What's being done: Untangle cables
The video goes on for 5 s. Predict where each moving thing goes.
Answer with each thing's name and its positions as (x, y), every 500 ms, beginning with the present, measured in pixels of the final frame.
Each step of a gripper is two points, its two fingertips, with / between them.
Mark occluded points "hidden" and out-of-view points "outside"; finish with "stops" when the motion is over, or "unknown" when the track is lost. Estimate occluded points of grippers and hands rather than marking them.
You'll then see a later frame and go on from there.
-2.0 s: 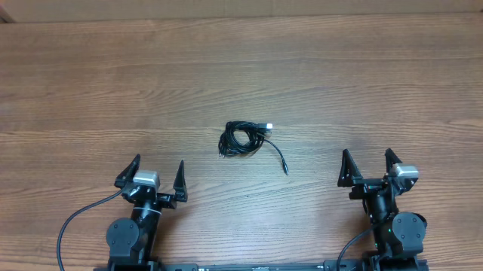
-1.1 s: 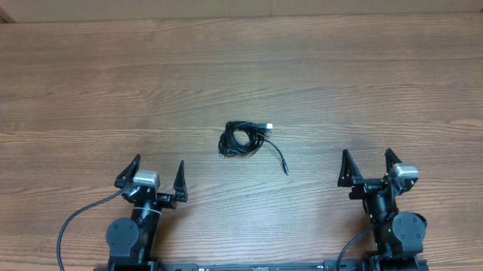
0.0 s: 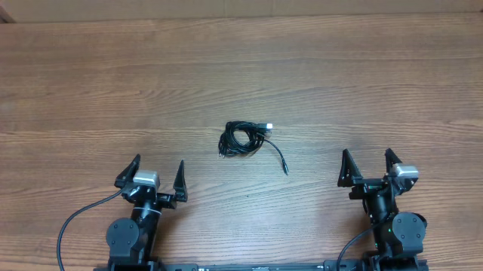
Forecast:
robot's left gripper: (141, 157)/(181, 162) (141, 157)/(181, 162) (141, 157)/(181, 162) (141, 157)/(181, 162) (141, 157)/(181, 162) (141, 160)/(181, 165) (141, 159)/(180, 162) (143, 151)/(182, 152) (149, 151)/(187, 147) (155, 152)/(191, 143) (164, 137)/(199, 126)
robot's right gripper: (348, 152)/(386, 151) (348, 152)/(386, 151) (348, 152)/(386, 151) (348, 152)/(386, 151) (344, 153)/(382, 150) (343, 154)/(380, 152) (344, 158)/(381, 157) (342, 152)/(379, 153) (337, 145)/(374, 149) (332, 148)/(368, 151) (334, 139)/(370, 145)

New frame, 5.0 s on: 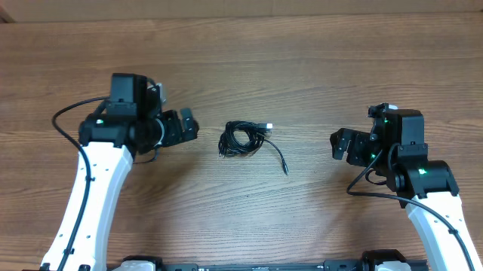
black cable bundle: (246, 140) (246, 140) (246, 140) (244, 143) (241, 149) (256, 147) (279, 153) (293, 155) (300, 156) (299, 157) (280, 148)
robot's left gripper: (164, 137)/(199, 126) (196, 124)/(231, 118) (216, 135)/(240, 131) (218, 143)/(228, 142) (219, 146)/(222, 145) (244, 132)/(245, 133) (265, 140)/(265, 141) (286, 139)/(287, 139) (291, 141)/(292, 141) (291, 141)/(291, 142) (284, 139)/(284, 139)
robot's right gripper: (334, 139)/(370, 145) (331, 143)/(366, 148) (331, 143)/(366, 148) (331, 144)/(366, 149) (331, 144)/(366, 150) (321, 142)/(354, 147) (308, 142)/(330, 146) (309, 148)/(320, 150) (314, 149)/(318, 150) (319, 153)/(320, 153) (323, 156)/(331, 157)

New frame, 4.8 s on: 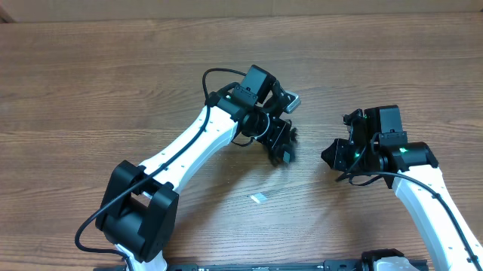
black cable bundle: (279, 148) (280, 149) (297, 152) (293, 145) (289, 137) (286, 131) (285, 131) (282, 131) (283, 132) (280, 145) (248, 139)
robot's left gripper: (287, 140)/(287, 140) (288, 140)/(288, 141) (303, 142)/(303, 142) (309, 144)/(309, 144) (294, 123)/(294, 123) (289, 116)/(289, 116) (289, 117)/(289, 117) (289, 116)/(289, 116) (289, 116)/(289, 116) (274, 119)/(274, 119) (254, 125)/(254, 125)
robot's right gripper: (324, 156)/(329, 157) (320, 149)/(331, 151) (316, 151)/(325, 153) (313, 148)/(322, 149) (307, 135)/(316, 136) (294, 133)/(305, 126) (296, 129)/(300, 125) (295, 129)/(301, 124) (299, 129)/(299, 129) (313, 154)/(313, 154) (317, 158)/(317, 158)

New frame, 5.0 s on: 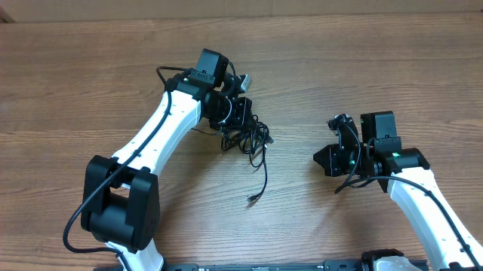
black cable bundle: (248, 139) (247, 139) (247, 140) (248, 142) (257, 141) (269, 136) (276, 128) (287, 129) (288, 129) (310, 134) (310, 134)
robot's left gripper: (254, 125)/(254, 125) (225, 128)/(250, 128) (244, 129)/(266, 134) (249, 139)/(265, 145) (259, 148)/(260, 148) (280, 132)/(280, 132) (284, 125)/(284, 125) (294, 124)/(294, 124) (288, 124)/(288, 124) (265, 133)/(265, 133) (262, 127)/(276, 132)
robot's right gripper: (317, 158)/(317, 158) (316, 156)/(318, 156) (316, 156)/(318, 156) (316, 156)/(318, 156) (315, 156)/(318, 156) (308, 143)/(313, 142) (296, 146)/(305, 141) (297, 140)/(301, 137) (320, 150)/(320, 150) (345, 155)/(346, 155) (344, 153)/(344, 153)

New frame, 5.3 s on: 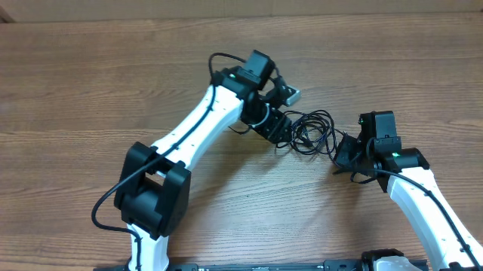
black cable bundle: (310, 134) (309, 133) (308, 132) (307, 131) (307, 131) (307, 131) (305, 128) (303, 125) (303, 125) (305, 128) (308, 129)
robot's left gripper: (275, 130)/(289, 138) (285, 144)/(287, 145) (250, 112)/(250, 112) (235, 98)/(253, 99) (273, 106)/(292, 109) (286, 107)/(300, 109) (294, 116)/(296, 117) (263, 85)/(263, 85) (232, 70)/(240, 68) (283, 106)/(300, 112) (311, 123)/(326, 133)
robot's right gripper: (343, 153)/(343, 153) (343, 153)/(343, 153) (343, 154)/(343, 154) (343, 154)/(343, 154) (343, 154)/(343, 154) (343, 155)/(343, 155) (343, 155)/(343, 155) (343, 156)/(343, 156) (342, 156)/(344, 156) (334, 152)/(352, 159) (334, 153)/(352, 160)

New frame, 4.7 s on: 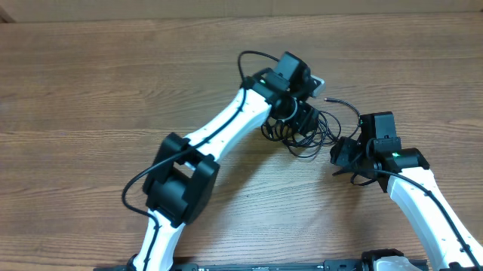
black cable bundle: (306, 129) (309, 129) (304, 126) (280, 111) (281, 117) (265, 126) (257, 132) (265, 137) (273, 141) (273, 143) (274, 148)
robot's left gripper: (301, 117)/(317, 126) (312, 128)/(326, 138) (316, 141)/(317, 141) (285, 101)/(285, 101) (287, 111)/(287, 111) (268, 122)/(268, 122) (253, 135)/(253, 135) (276, 145)/(276, 145) (280, 144)/(280, 144) (284, 143)/(284, 143) (275, 144)/(275, 144)
robot's right gripper: (334, 152)/(352, 160) (334, 153)/(352, 160) (334, 154)/(352, 161) (313, 132)/(334, 137) (296, 125)/(313, 124) (296, 111)/(314, 109) (292, 121)/(308, 119) (287, 122)/(300, 124) (290, 122)/(296, 126) (291, 124)/(294, 128) (294, 125)/(294, 125)

